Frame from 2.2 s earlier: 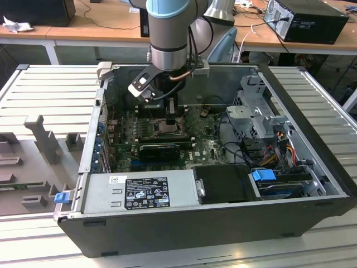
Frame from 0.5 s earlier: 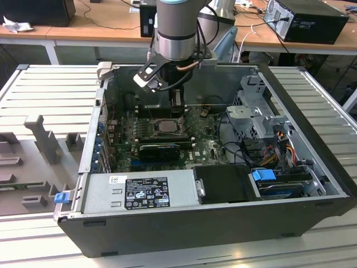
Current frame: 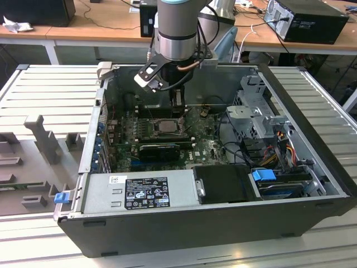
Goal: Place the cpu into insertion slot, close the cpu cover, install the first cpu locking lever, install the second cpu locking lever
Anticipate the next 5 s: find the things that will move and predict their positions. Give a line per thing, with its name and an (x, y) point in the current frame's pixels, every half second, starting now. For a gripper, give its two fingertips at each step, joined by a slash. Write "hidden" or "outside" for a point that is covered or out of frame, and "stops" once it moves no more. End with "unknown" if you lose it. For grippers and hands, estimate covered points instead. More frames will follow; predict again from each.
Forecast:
gripper: (176, 118)/(176, 118) (177, 117)/(177, 117) (177, 117)/(177, 117) (178, 117)/(178, 117) (178, 117)/(178, 117) (178, 117)/(178, 117) (179, 116)/(179, 116) (179, 114)/(179, 114) (179, 112)/(179, 112) (182, 112)/(182, 111) (185, 111)/(185, 111)

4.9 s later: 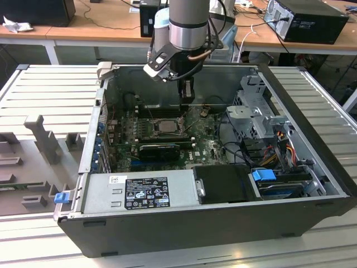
gripper: (184, 111)/(184, 111) (189, 111)/(189, 111) (193, 110)/(193, 110) (197, 109)/(197, 109) (200, 109)/(200, 109) (200, 109)/(200, 109) (200, 110)/(200, 110) (200, 112)/(200, 112) (203, 112)/(203, 112) (204, 115)/(204, 115) (203, 115)/(203, 115)

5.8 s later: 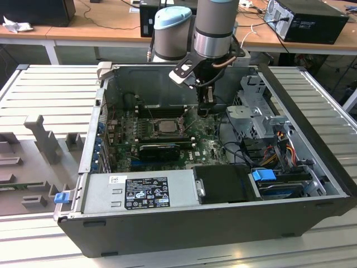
metal CPU socket cover: (189, 119) (188, 118) (187, 118) (186, 118) (186, 117) (185, 117) (184, 117) stops
gripper: (201, 115)/(201, 115) (200, 115)/(200, 115) (199, 115)/(198, 115) (198, 115)/(198, 115) (197, 115)/(197, 115) (196, 115)/(196, 115) (195, 116)/(195, 115) (193, 116)/(193, 115) (192, 116)/(192, 115) stops

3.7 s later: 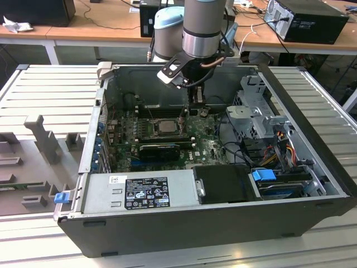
metal CPU socket cover: (183, 117) (182, 117) (182, 117) (181, 116) (181, 116) (180, 116) (177, 119) (174, 121) (170, 124) (168, 126) (168, 126)
gripper: (193, 116)/(193, 115) (192, 116)/(192, 115) (191, 116)/(191, 115) (190, 116)/(190, 116) (189, 116)/(189, 116) (188, 116)/(188, 116) (187, 116)/(187, 116) (186, 116)/(186, 116) (183, 116)/(183, 116) (180, 120)/(179, 120) (173, 121)/(173, 121)

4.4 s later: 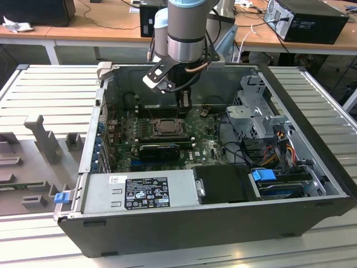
gripper: (181, 119)/(181, 119) (173, 121)/(173, 121) (168, 121)/(168, 121) (165, 121)/(165, 121) (164, 121)/(164, 121) (164, 120)/(164, 120) (164, 116)/(164, 116) (164, 113)/(164, 113) (164, 110)/(164, 110) stops

